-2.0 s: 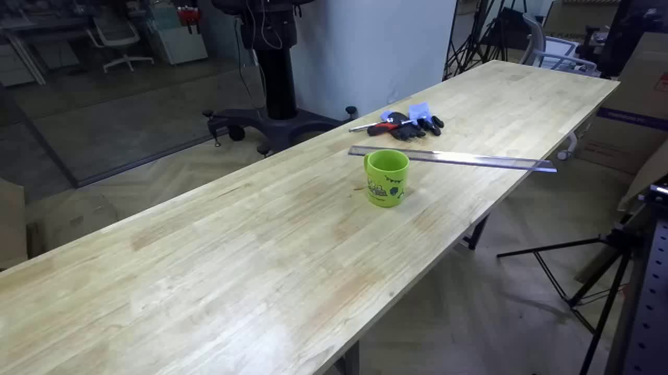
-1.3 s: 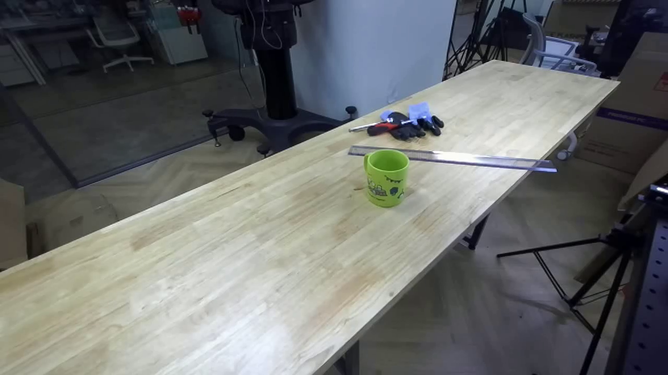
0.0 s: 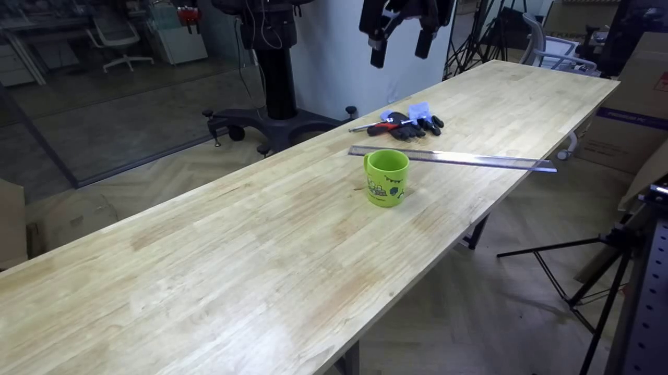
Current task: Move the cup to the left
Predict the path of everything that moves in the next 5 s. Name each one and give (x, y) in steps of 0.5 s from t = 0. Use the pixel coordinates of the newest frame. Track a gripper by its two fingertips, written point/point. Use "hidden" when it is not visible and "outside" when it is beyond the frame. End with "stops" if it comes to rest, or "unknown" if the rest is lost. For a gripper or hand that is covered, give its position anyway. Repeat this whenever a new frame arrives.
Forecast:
gripper: (419, 55)/(378, 64) (412, 104)/(371, 113) (412, 113)/(372, 122) (416, 136)/(378, 146) (408, 151)/(374, 161) (380, 146)/(347, 156) (368, 154)/(331, 160) (373, 156)/(333, 158) (395, 159)/(353, 161) (416, 166)/(374, 168) (415, 162)/(375, 166)

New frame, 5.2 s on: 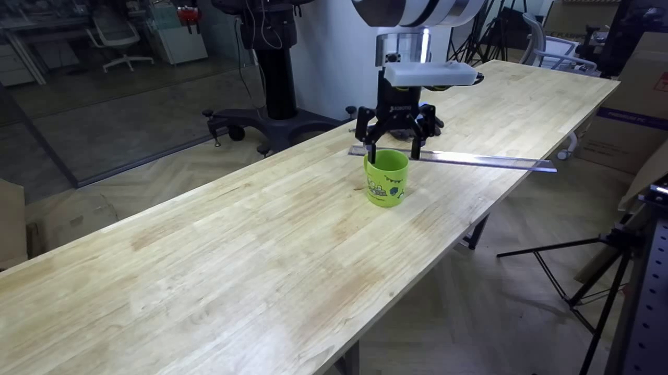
green mug: (386, 177) (386, 177) (384, 172) (375, 165) (376, 164) (378, 165) (383, 166) (379, 171) (366, 179) (366, 188) (376, 195)
gripper: (414, 159)/(374, 163) (407, 150)/(371, 156) (380, 154)/(345, 158) (362, 158)/(326, 162) (364, 163)/(328, 165) (377, 166)/(346, 167) (377, 168)/(364, 168) (376, 163)/(372, 163) (353, 164)/(350, 163) (364, 173)/(360, 172) (365, 179)/(361, 178)

